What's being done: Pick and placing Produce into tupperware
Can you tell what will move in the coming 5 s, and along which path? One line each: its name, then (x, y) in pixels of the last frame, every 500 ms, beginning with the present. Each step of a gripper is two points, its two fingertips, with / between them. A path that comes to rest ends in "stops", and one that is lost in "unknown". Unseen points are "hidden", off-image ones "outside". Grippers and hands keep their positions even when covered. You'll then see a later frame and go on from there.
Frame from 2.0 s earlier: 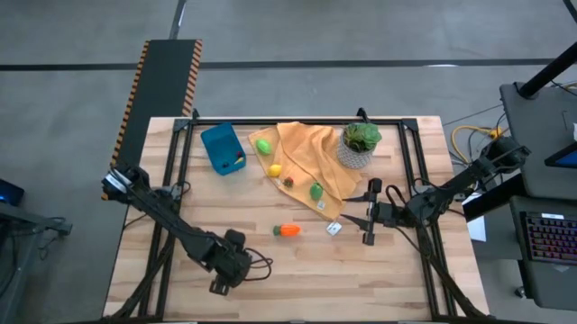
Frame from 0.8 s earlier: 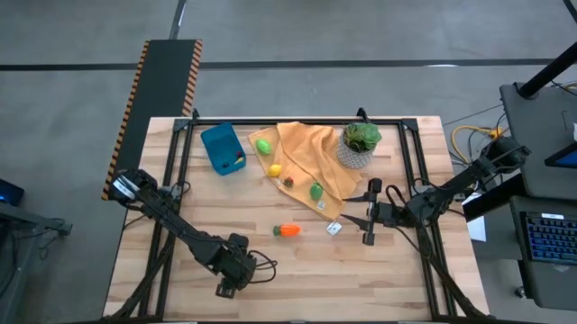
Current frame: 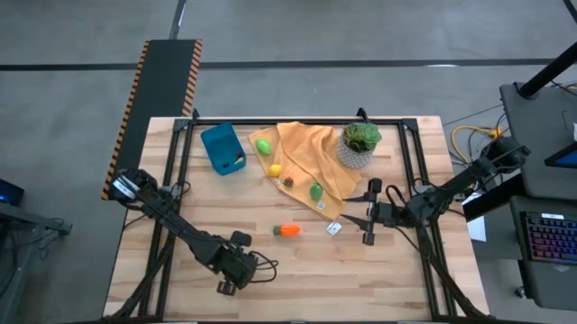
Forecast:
small pink toy radish: hidden hidden (257, 192) (246, 165) (237, 148) (236, 148) (236, 152) (237, 152) (237, 153) hidden hidden
robot's left gripper: (245, 268)/(245, 269) (257, 254)/(257, 255) (259, 199)/(260, 201) (248, 162)/(249, 163) (237, 145)/(237, 146) (237, 150)/(238, 151) (237, 153)/(238, 154) (236, 151)/(239, 154) (237, 152)/(239, 155) (235, 150)/(241, 157) (248, 155)/(253, 165)

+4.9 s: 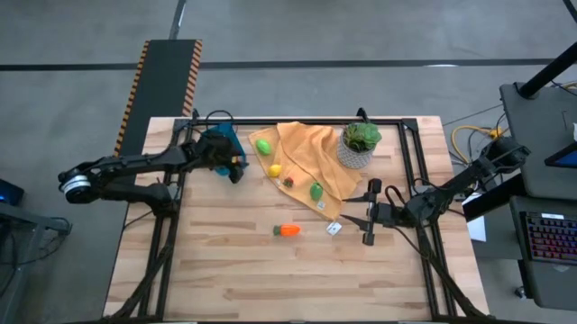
robot's left gripper: (242, 154)/(248, 163) (255, 163)/(251, 178) (256, 195)/(251, 213) (262, 189)/(258, 209) (283, 184)/(282, 204) (284, 172)/(285, 197) (287, 195)/(286, 218) (286, 209)/(283, 231) (286, 218)/(284, 239) stops

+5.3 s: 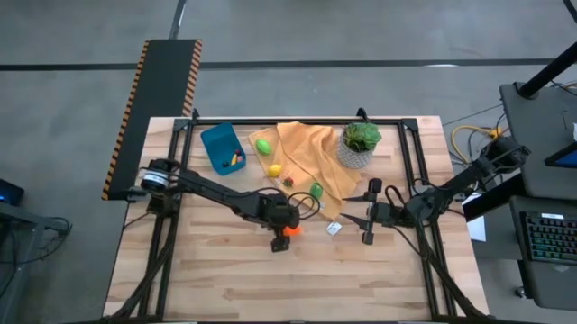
orange toy carrot: (287, 230) (287, 230) (287, 229) (287, 229) (287, 228) (283, 221) (266, 192) (244, 148) (226, 132) (222, 133) (222, 135)
robot's left gripper: (287, 218)/(289, 238) (287, 219)/(289, 238) (285, 221)/(286, 235) (288, 223)/(288, 233) (288, 223)/(288, 233) (287, 218)/(288, 227) (266, 186)/(268, 196) (239, 140)/(245, 148) (219, 128)/(227, 133) (218, 132)/(224, 138) (218, 133)/(225, 139)

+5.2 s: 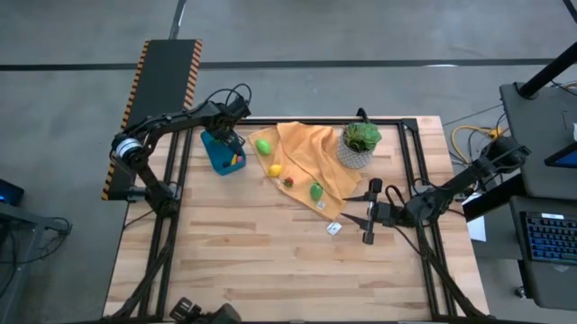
robot's left gripper: (219, 132)/(225, 138) (218, 132)/(225, 137) (218, 132)/(225, 138) (218, 132)/(225, 138) (215, 130)/(225, 139) (230, 126)/(240, 136) (257, 141)/(260, 156) (264, 144)/(268, 159) (267, 157)/(272, 170) stops

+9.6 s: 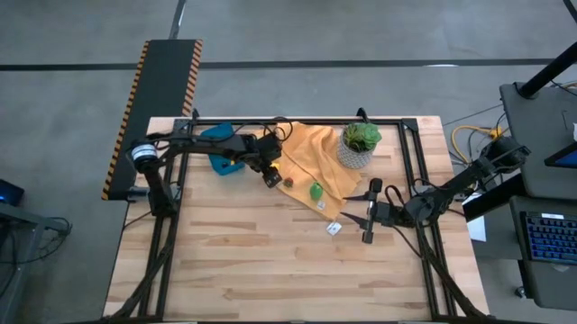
yellow toy lemon: (274, 167) (271, 167) (262, 161) (244, 151) (230, 144) (227, 147) (224, 150) (221, 151) (215, 152) hidden (216, 153)
robot's left gripper: (270, 166)/(274, 173) (268, 166)/(272, 173) (259, 158)/(263, 166) (235, 147)/(241, 155) (223, 147)/(230, 153) (225, 153)/(231, 160) (225, 153)/(231, 160) (223, 150)/(231, 160) (225, 141)/(234, 153) (259, 153)/(261, 169) (278, 168)/(279, 186)

